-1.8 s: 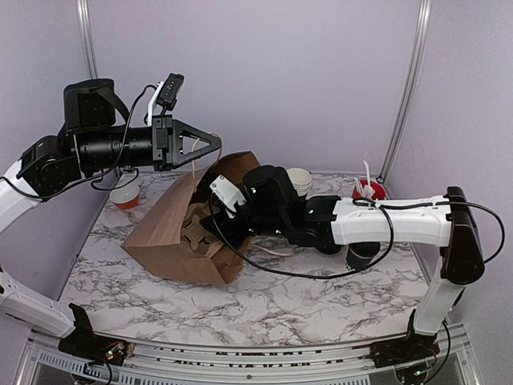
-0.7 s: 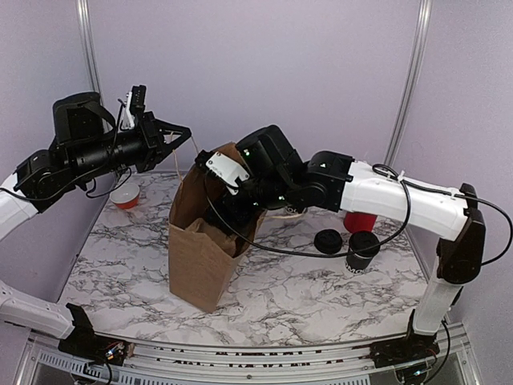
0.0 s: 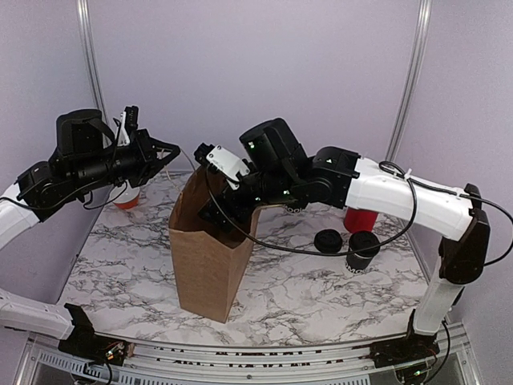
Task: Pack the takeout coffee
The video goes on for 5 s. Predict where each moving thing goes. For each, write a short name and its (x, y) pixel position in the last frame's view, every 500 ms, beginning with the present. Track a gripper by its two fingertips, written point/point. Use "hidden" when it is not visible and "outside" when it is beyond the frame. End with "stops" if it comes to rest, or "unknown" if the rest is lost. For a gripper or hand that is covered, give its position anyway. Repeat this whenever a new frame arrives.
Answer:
brown paper bag: (212, 242) (205, 240) (200, 237) stops
robot's left gripper: (178, 150)/(178, 150) (160, 155)/(160, 154) (149, 158)/(149, 158) (144, 157)/(147, 154) (130, 157)/(153, 139) (102, 159)/(128, 136) (110, 202)/(134, 183) (115, 220)/(138, 205) stops
robot's right gripper: (200, 214)/(226, 184) (220, 166)/(251, 138) (264, 167)/(296, 150) (277, 174)/(310, 159) (285, 178)/(318, 164) (308, 195)/(340, 186) (351, 221)/(384, 220) (354, 237)/(382, 236) (352, 240)/(378, 239) stops

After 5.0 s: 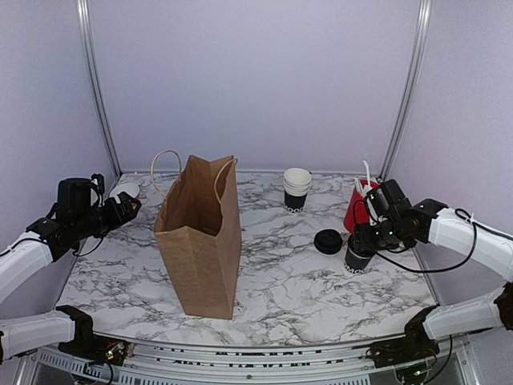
brown paper bag: (200, 237) (200, 237) (200, 237) (200, 237) (200, 237) (200, 237) (200, 237) (181, 228) (159, 222) (162, 238) (164, 243)
black lidded coffee cup: (361, 251) (361, 251) (359, 249) (353, 244) (337, 231) (330, 226) (327, 223) (327, 222) (327, 222) (327, 217) (323, 204)
robot's left gripper: (116, 218)/(139, 203) (117, 219)/(140, 204) (118, 219)/(141, 205) (119, 220)/(141, 205) (124, 190)/(140, 174) (136, 160)/(148, 148) (166, 167)/(176, 165) (150, 155)/(150, 155) (164, 150)/(164, 150) (195, 189)/(195, 189) (203, 196)/(203, 196)
robot's right gripper: (353, 241)/(376, 240) (354, 241)/(376, 240) (354, 237)/(375, 237) (349, 234)/(371, 232) (334, 217)/(355, 215) (326, 213)/(346, 211) (326, 211)/(345, 209) (327, 210)/(346, 208) (326, 210)/(346, 207) (327, 206)/(347, 204) (325, 196)/(344, 194)

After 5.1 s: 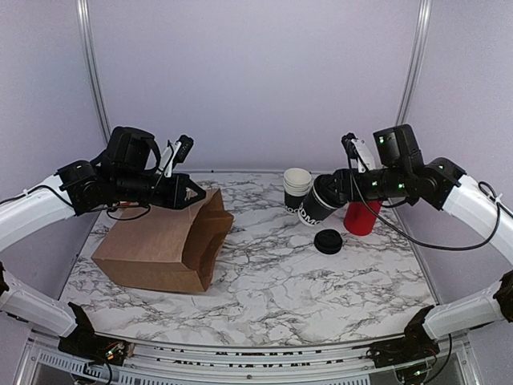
brown paper bag: (164, 244) (173, 237) (187, 231) (227, 227) (221, 229) (217, 232) (214, 235) (218, 232) (223, 230) (226, 231) (228, 232)
black lidded coffee cup: (321, 200) (286, 178) (252, 162) (229, 171) (236, 186) (223, 195) (213, 214) (217, 214) (218, 204) (218, 205) (218, 209)
robot's left gripper: (204, 195)/(205, 195) (205, 191)/(205, 191) (204, 148)/(204, 148) (219, 139)/(219, 139) (236, 163)/(236, 163) (205, 168)/(205, 168) (179, 179)/(179, 179) (197, 196)/(197, 196) (206, 201)/(206, 201) (207, 199)/(207, 199) (203, 200)/(203, 200)
robot's right gripper: (322, 188)/(341, 187) (301, 167)/(318, 168) (258, 147)/(274, 149) (230, 163)/(250, 161) (229, 178)/(250, 173) (204, 196)/(226, 189) (202, 226)/(223, 216) (202, 230)/(223, 219) (205, 215)/(225, 205) (211, 203)/(233, 194) (201, 208)/(222, 201)

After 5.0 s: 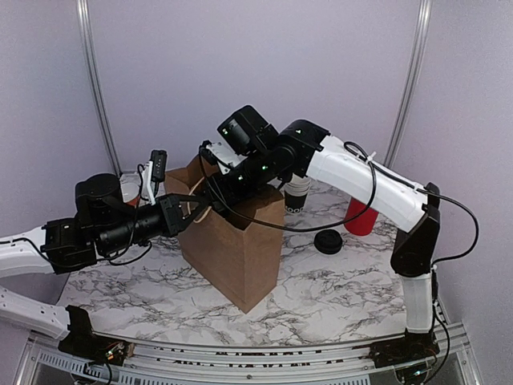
black lidded coffee cup: (218, 209) (222, 223) (225, 236) (228, 237) (228, 238) (231, 248) (232, 251) stops
robot's left gripper: (206, 201)/(206, 201) (182, 191)/(182, 191) (194, 196)/(194, 196) (194, 195)/(194, 195) (196, 195)/(196, 195) stops
robot's right gripper: (201, 207)/(222, 199) (213, 236)/(232, 226) (220, 251)/(238, 239) (221, 251)/(239, 238) (225, 247)/(243, 234) (231, 262)/(248, 248) (231, 263)/(248, 249) stops

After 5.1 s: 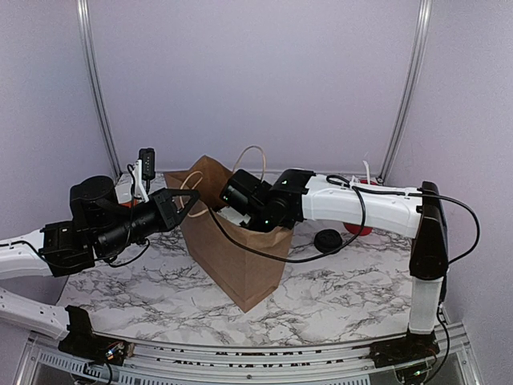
brown paper bag: (231, 233) (231, 233) (231, 232) (231, 232) (234, 234) (235, 235) (245, 233) stops
robot's left gripper: (198, 194)/(198, 194) (198, 194)/(198, 194) (198, 194)/(198, 194) (198, 194)/(198, 194) (198, 194)/(198, 194) (198, 192)/(198, 192) (199, 196)/(200, 196) (200, 195)/(200, 195) (201, 193)/(201, 193) (200, 189)/(201, 189) (194, 188)/(204, 185)
robot's right gripper: (230, 266)/(247, 252) (230, 266)/(247, 252) (229, 266)/(247, 251) (227, 269)/(254, 246) (225, 261)/(253, 238) (220, 253)/(250, 232) (218, 238)/(249, 221) (214, 231)/(245, 213) (212, 213)/(244, 196) (215, 197)/(247, 180) (219, 186)/(250, 168)

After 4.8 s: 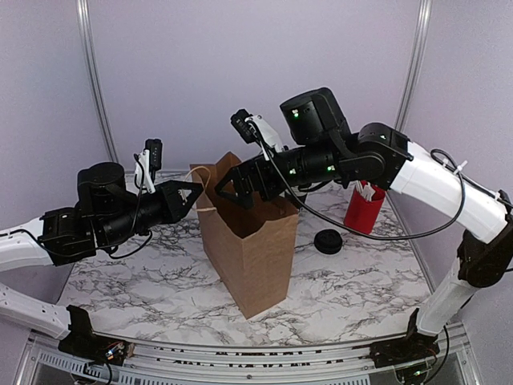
white wrapped straw: (368, 191) (368, 191) (368, 191) (368, 191) (368, 191) (368, 191) (369, 191) (370, 188) (373, 183) (378, 175) (389, 165)
robot's left gripper: (198, 189)/(202, 188) (186, 181)/(202, 176) (176, 173)/(200, 164) (137, 144)/(164, 128) (112, 164)/(142, 150) (100, 197)/(132, 191) (93, 202)/(126, 196) stops
robot's right gripper: (216, 191)/(248, 173) (230, 172)/(262, 154) (255, 148)/(291, 137) (307, 143)/(341, 140) (362, 160)/(386, 166) (360, 167)/(377, 171) (364, 168)/(373, 169) (366, 167)/(366, 167) (375, 153)/(375, 153) (376, 149)/(376, 149) (392, 126)/(392, 126)

